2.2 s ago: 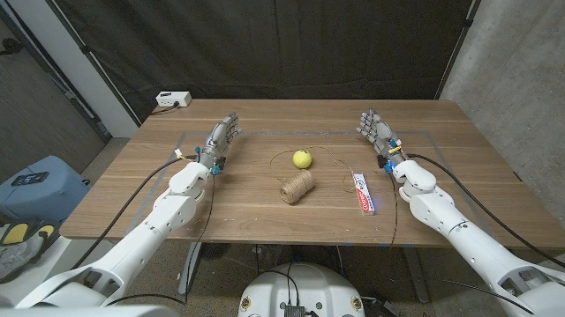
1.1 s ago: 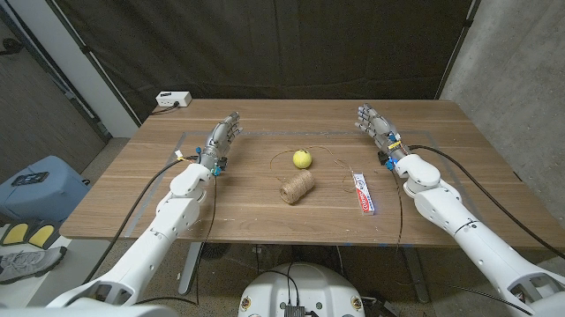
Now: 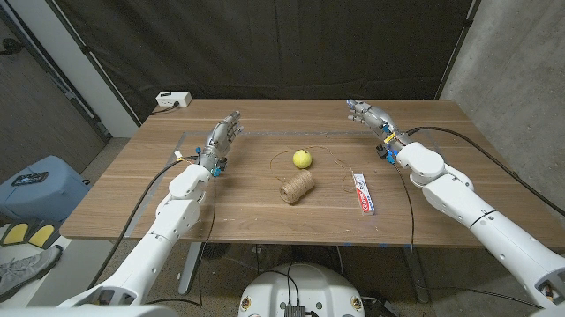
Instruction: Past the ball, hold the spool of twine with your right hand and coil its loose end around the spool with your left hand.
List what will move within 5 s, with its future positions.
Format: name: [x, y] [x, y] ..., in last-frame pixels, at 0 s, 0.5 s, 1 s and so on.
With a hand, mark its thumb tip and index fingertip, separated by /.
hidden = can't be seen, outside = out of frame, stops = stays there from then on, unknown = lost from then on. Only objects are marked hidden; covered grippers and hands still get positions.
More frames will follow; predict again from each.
right robot hand: [348, 117]/[348, 101] [346, 112]/[343, 97] [341, 110]/[335, 96] [331, 109]/[329, 99] [326, 116]/[324, 104] [322, 124]/[318, 107] [320, 131]/[312, 111] [318, 138]/[305, 114] [319, 145]/[302, 121] [318, 152]/[300, 129] [317, 159]/[298, 137]

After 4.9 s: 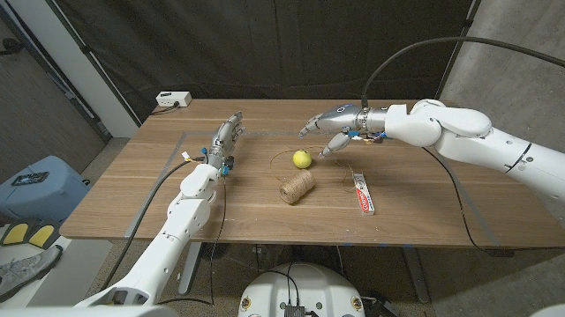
right robot hand: [318, 158]/[298, 136] [315, 164]/[296, 144] [313, 167]/[294, 149] [313, 173]/[293, 154] [312, 176]/[292, 159] [311, 179]/[291, 163] [311, 181]/[290, 167] [310, 183]/[291, 169] [309, 185]/[292, 171] stops

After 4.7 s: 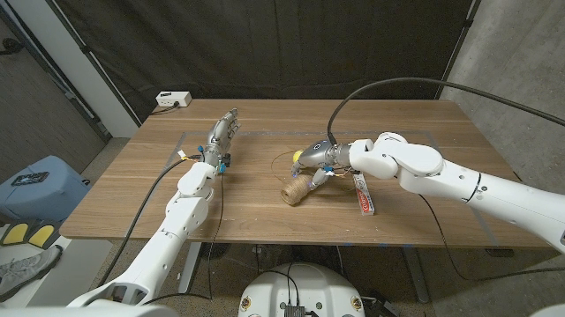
spool of brown twine: [298, 188] [299, 189] [300, 190] [300, 191] [302, 192] [304, 193] [308, 194] [309, 195] [311, 195] [313, 192] [314, 189]
left robot hand: [235, 115]/[236, 109] [236, 116]/[237, 109] [237, 116]/[238, 109] [237, 116]/[239, 109] [239, 117]/[241, 110] [241, 117]/[243, 111] [242, 116]/[245, 110] [243, 116]/[245, 110] [243, 116]/[246, 110] stops
right robot hand: [310, 188]/[292, 174] [311, 190]/[294, 175] [312, 191]/[295, 176] [314, 192]/[297, 176] [316, 194]/[298, 177] [318, 196]/[300, 178] [321, 197]/[303, 179] [323, 198]/[306, 180] [325, 197]/[308, 180] [326, 195]/[309, 177] [327, 193]/[310, 174]

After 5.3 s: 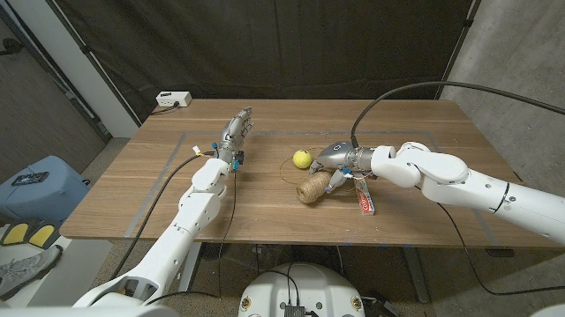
spool of brown twine: [314, 187] [315, 185] [318, 182] [319, 176] [318, 170] [317, 163] [316, 156] [316, 149] [318, 143] [320, 137] [323, 130]
left robot hand: [246, 114]/[251, 107] [248, 113]/[253, 107] [253, 113]/[257, 106] [259, 109]/[263, 104] [263, 108]/[267, 102] [267, 107]/[272, 100] [271, 107]/[276, 100] [275, 108]/[280, 100] [277, 109]/[283, 100] [279, 110]/[284, 101] [283, 114]/[289, 104]
right robot hand: [327, 191]/[310, 173] [328, 189]/[312, 171] [331, 187]/[314, 168] [332, 182]/[315, 162] [331, 177]/[315, 155] [330, 171]/[315, 149] [329, 164]/[315, 142] [328, 158]/[315, 135] [330, 152]/[318, 129] [332, 146]/[320, 124] [334, 140]/[325, 117]

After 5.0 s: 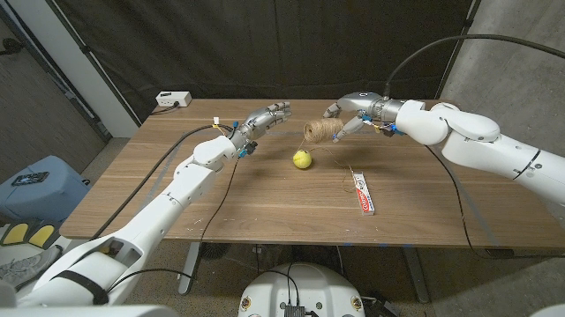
spool of brown twine: [323, 130] [326, 124] [327, 120] [327, 116] [326, 113] [326, 110] [324, 107] [322, 106] [320, 103] stops
left robot hand: [283, 114]/[289, 104] [288, 116]/[294, 106] [291, 119]/[298, 108] [294, 121]/[301, 111] [296, 122]/[303, 112] [297, 122]/[305, 113] [299, 122]/[306, 113] [305, 123]/[311, 115] [310, 125]/[317, 118] [312, 126]/[320, 120] [314, 128]/[323, 121]
right robot hand: [334, 140]/[325, 117] [336, 134]/[327, 112] [337, 130]/[328, 108] [337, 126]/[328, 104] [336, 123]/[328, 101] [335, 120]/[327, 99] [334, 118]/[326, 96] [332, 117]/[324, 94] [329, 115]/[321, 92] stops

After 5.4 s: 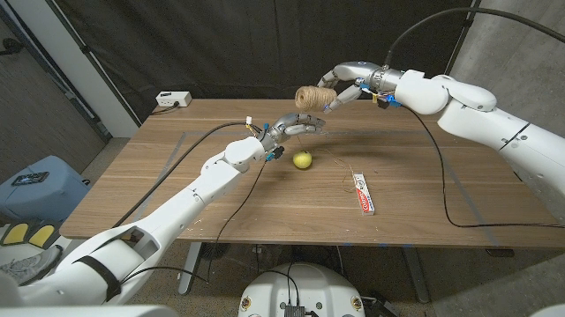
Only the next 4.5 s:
left robot hand: [316, 129]/[325, 122] [316, 129]/[325, 124] [318, 129]/[326, 125] [321, 130]/[329, 126] [324, 130]/[331, 127] [326, 131]/[333, 128] [329, 132]/[333, 129] [331, 133]/[334, 129] [335, 134]/[337, 129] [338, 134]/[341, 129]

